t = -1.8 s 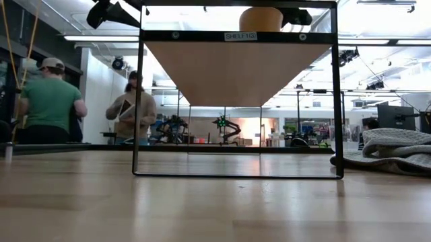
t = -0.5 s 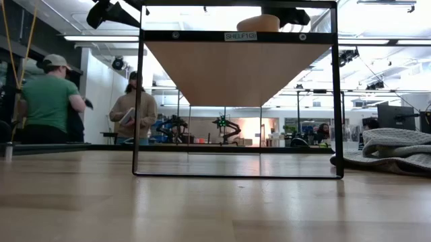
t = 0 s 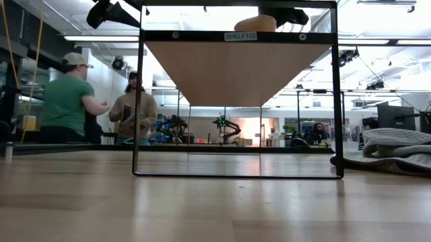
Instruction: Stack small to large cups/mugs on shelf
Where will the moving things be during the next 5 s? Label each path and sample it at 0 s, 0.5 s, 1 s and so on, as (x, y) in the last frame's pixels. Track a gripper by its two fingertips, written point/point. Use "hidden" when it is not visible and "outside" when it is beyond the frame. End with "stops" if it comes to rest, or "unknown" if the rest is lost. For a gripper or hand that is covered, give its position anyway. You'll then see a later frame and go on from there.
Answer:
robot's left gripper: (141, 26)/(149, 16) (141, 26)/(149, 16) (141, 26)/(149, 16) (141, 26)/(149, 16) (141, 26)/(149, 16) (141, 26)/(149, 16) (141, 26)/(149, 16) (141, 26)/(149, 15) (143, 25)/(150, 13) (145, 22)/(150, 8) (141, 4)/outside
robot's right gripper: (258, 36)/(263, 40) (257, 31)/(263, 35) (285, 24)/(289, 26) (295, 39)/(295, 40) (273, 42)/(273, 42) (266, 38)/(266, 38) (273, 43)/(273, 43) (344, 53)/(344, 53) (337, 56)/(337, 56) outside outside

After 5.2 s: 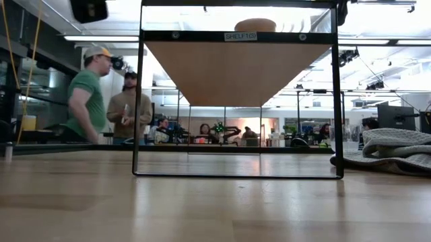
terracotta cup: hidden hidden hidden hidden (1, 70) (156, 13) (185, 18) (193, 23) (200, 27) (206, 29) (208, 30)
robot's left gripper: outside outside outside outside outside (140, 2)/(140, 2) (180, 32)/(180, 32) (189, 38)/(189, 38) (194, 45)/(195, 45) (196, 45)/(199, 40) (198, 20)/(204, 11)
robot's right gripper: outside (298, 0)/(298, 0) stops

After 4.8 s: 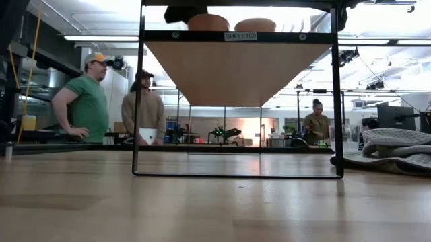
robot's left gripper: (200, 35)/(205, 27) outside outside outside outside stops
robot's right gripper: (298, 3)/(298, 3) (298, 3)/(298, 3) (298, 3)/(298, 3) (298, 2)/(298, 2) (298, 2)/(298, 2) (343, 20)/(344, 33) outside outside outside outside (314, 1)/(314, 1)

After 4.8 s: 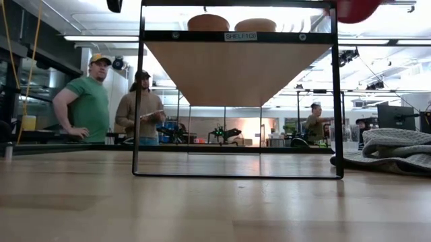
red mug: (354, 3) (328, 8) (301, 13) (275, 17) (272, 20) (269, 23) stops
robot's right gripper: outside (291, 17)/(291, 17) (278, 34)/(278, 34) (275, 32)/(276, 34) (270, 30)/(273, 35) (272, 28)/(275, 34) (302, 8)/(302, 17) (350, 35)/(353, 45) outside/(320, 16) (319, 18)/(326, 30) (353, 95)/(370, 98)

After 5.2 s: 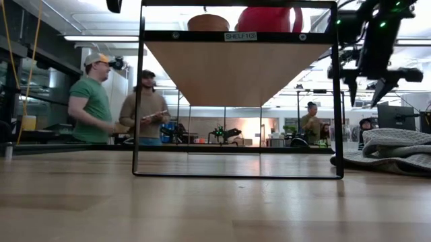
small orange cup: (255, 32) (255, 32) (255, 32) (255, 32) (255, 32) (255, 32) (255, 32) (255, 32) (255, 32) (240, 38) (234, 40)
red mug: (269, 24) (269, 24) (269, 24) (269, 24) (269, 24) (269, 24) (269, 24) (270, 24) (271, 24) (263, 33) (259, 36)
clear plastic mug: (345, 138) (345, 138) (345, 138) (332, 96) hidden hidden hidden hidden (277, 9) (275, 17) (276, 18)
robot's right gripper: (352, 105)/(369, 107) (349, 124)/(366, 125) (352, 133)/(363, 133) (351, 111)/(352, 111) (314, 10)/(314, 10) outside outside outside (272, 3)/(272, 3) (268, 22)/(268, 22) (270, 20)/(270, 20)

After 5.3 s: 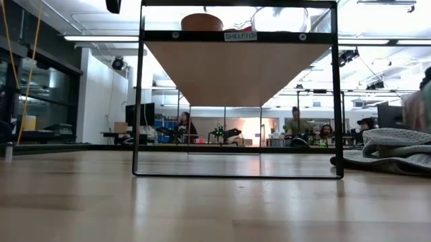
red mug: (259, 36) (259, 36) (259, 36) (259, 36) (259, 36) (259, 36) (259, 36) (261, 34) (260, 30) stops
robot's right gripper: (273, 21)/(273, 21) (281, 11)/(279, 24) outside (237, 20)/(237, 20) (273, 29)/(273, 29) (282, 27)/(282, 27) (264, 50)/(264, 50) (262, 47)/(262, 47) (268, 40)/(268, 40) (246, 9)/(246, 9) (220, 42)/(220, 42)

